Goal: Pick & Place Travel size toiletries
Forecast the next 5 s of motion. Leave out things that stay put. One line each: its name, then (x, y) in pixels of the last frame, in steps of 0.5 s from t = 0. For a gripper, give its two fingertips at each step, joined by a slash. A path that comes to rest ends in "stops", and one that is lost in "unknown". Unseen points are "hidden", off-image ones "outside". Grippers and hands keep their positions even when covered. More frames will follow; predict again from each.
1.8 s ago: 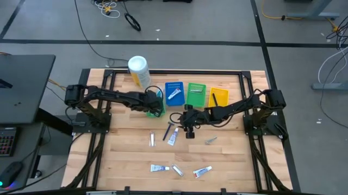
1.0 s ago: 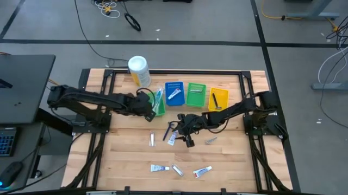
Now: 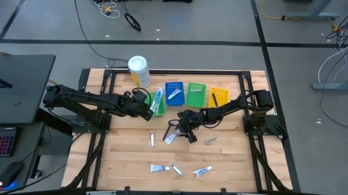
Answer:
white and blue toothpaste tube: (172, 138) (172, 138) (172, 138) (172, 135) (174, 119) (176, 96) (178, 97) stops
robot's left gripper: (145, 101)/(149, 104) (145, 101)/(149, 104) (145, 101)/(149, 104) (145, 101)/(149, 104) (145, 101)/(149, 104) (144, 101)/(149, 104) (145, 101)/(149, 104) (145, 101)/(149, 105) (158, 121)/(159, 126) (164, 156)/(163, 162) (165, 156)/(165, 163)
robot's right gripper: (178, 136)/(176, 129) (180, 138)/(177, 131) (178, 137)/(176, 134) (178, 138)/(176, 134) (179, 116)/(179, 113) (182, 97)/(182, 94) (180, 97)/(181, 91) (179, 100)/(181, 94) (177, 116)/(177, 109) (178, 129)/(178, 122) (182, 142)/(182, 135)

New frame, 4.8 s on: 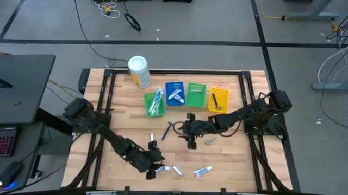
robot's left gripper: (165, 160)/(165, 166) (164, 148)/(166, 155) (160, 141)/(163, 148) (160, 143)/(162, 149) (160, 143)/(162, 149) (160, 143)/(162, 150) (163, 145)/(165, 152) (164, 144)/(166, 151) (166, 142)/(169, 149) (167, 139)/(169, 146) (165, 125)/(169, 130)
robot's right gripper: (179, 136)/(179, 129) (191, 148)/(191, 141) (211, 144)/(210, 138) (210, 143)/(209, 136) (211, 142)/(210, 136) (207, 139)/(207, 137) (188, 107)/(188, 105) (191, 91)/(192, 89) (192, 94)/(194, 90) (189, 97)/(192, 92) (185, 116)/(186, 109)

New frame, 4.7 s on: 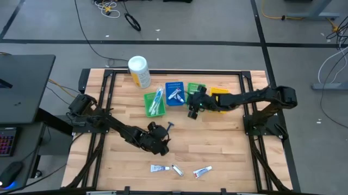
blue disposable razor: (168, 131) (168, 131) (168, 131) (168, 131) (168, 131) (168, 131) (168, 131) (169, 131) (182, 123) (192, 115) (198, 112)
robot's left gripper: (168, 133)/(171, 139) (164, 124)/(168, 129) (165, 125)/(169, 130) (164, 127)/(168, 132) (164, 128)/(168, 133) (165, 128)/(169, 133) (166, 130)/(170, 135) (168, 131)/(169, 132) (183, 125)/(183, 127) (192, 114)/(192, 115) (203, 111)/(203, 113)
robot's right gripper: (186, 103)/(189, 98) (185, 119)/(185, 113) (185, 120)/(185, 113) (185, 120)/(185, 113) (185, 120)/(185, 113) (185, 120)/(185, 113) (184, 120)/(185, 114) (184, 123)/(185, 117) (198, 136)/(196, 130) (197, 121)/(197, 115) (197, 118)/(196, 112)

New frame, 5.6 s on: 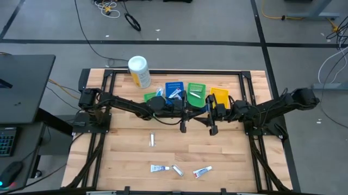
blue disposable razor: (201, 111) (202, 111) (202, 111) (202, 111) (202, 111) (202, 108) (205, 102) (211, 97) (216, 99) (216, 101) hidden
robot's left gripper: (203, 110)/(203, 111) (203, 111)/(203, 113) (203, 110)/(203, 113) (203, 109)/(203, 113) (203, 111)/(203, 115) (201, 101)/(203, 110) (193, 96)/(197, 104) (189, 104)/(193, 112) (189, 104)/(193, 112) (189, 104)/(194, 112) (189, 109)/(193, 117)
robot's right gripper: (193, 117)/(193, 110) (193, 117)/(193, 114) (193, 117)/(193, 115) (192, 115)/(192, 113) (193, 115)/(193, 113) (193, 111)/(193, 108) (195, 102)/(196, 101) (209, 94)/(210, 93) (215, 104)/(216, 103) (217, 105)/(219, 104) (215, 103)/(218, 101)

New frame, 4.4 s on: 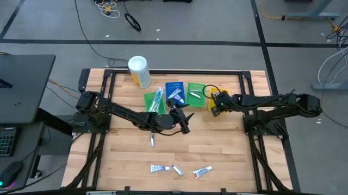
white and blue toothpaste tube: (159, 168) (159, 168) (159, 168) (159, 168) (159, 168) (159, 168) (159, 168) (159, 168) (159, 167) (160, 166) (165, 156)
robot's left gripper: (189, 104)/(194, 112) (189, 106)/(194, 114) (180, 126)/(183, 134) (155, 132)/(161, 137) (152, 132)/(159, 135) (160, 138)/(165, 144) (161, 161)/(162, 170) (163, 163)/(163, 172) (163, 164)/(162, 173) (163, 165)/(163, 169) (169, 154)/(169, 157)
robot's right gripper: (217, 105)/(219, 104) (216, 104)/(219, 102) (200, 103)/(203, 100) (193, 101)/(195, 98) (194, 102)/(196, 97) (194, 103)/(196, 97) stops

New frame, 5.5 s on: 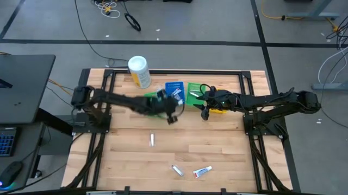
robot's left gripper: (176, 104)/(177, 107) (176, 88)/(177, 91) (177, 86)/(179, 90) (180, 94)/(182, 98) (174, 116)/(175, 120) (160, 125)/(162, 129) (149, 118)/(152, 122) (150, 115)/(152, 119) stops
robot's right gripper: (194, 105)/(196, 98) (193, 104)/(196, 98) (193, 104)/(196, 98) (193, 106)/(195, 100) (192, 118)/(193, 111) (192, 134)/(190, 126) (179, 152)/(178, 143) (175, 166)/(175, 158) (177, 173)/(178, 165) (177, 171)/(178, 164) (179, 166)/(179, 163)

